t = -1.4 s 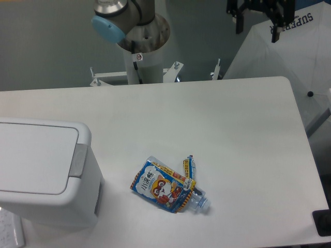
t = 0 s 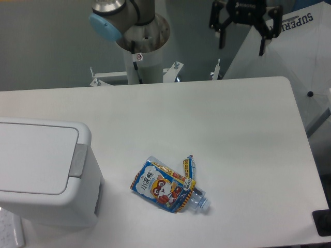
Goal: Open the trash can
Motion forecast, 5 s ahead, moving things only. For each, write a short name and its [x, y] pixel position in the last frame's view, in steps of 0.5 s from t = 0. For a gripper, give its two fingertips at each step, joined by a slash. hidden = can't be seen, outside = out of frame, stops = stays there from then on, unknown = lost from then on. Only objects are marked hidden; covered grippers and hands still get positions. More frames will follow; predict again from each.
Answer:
gripper: [261, 53]/[224, 47] [238, 74]/[197, 70] [209, 95]/[167, 91] [181, 116]/[140, 112] [163, 135]/[122, 131] [144, 157]/[102, 156] [128, 165]/[87, 164] [122, 166]/[81, 164] [122, 167]/[82, 165] [125, 167]/[85, 166] [126, 166]/[83, 163]

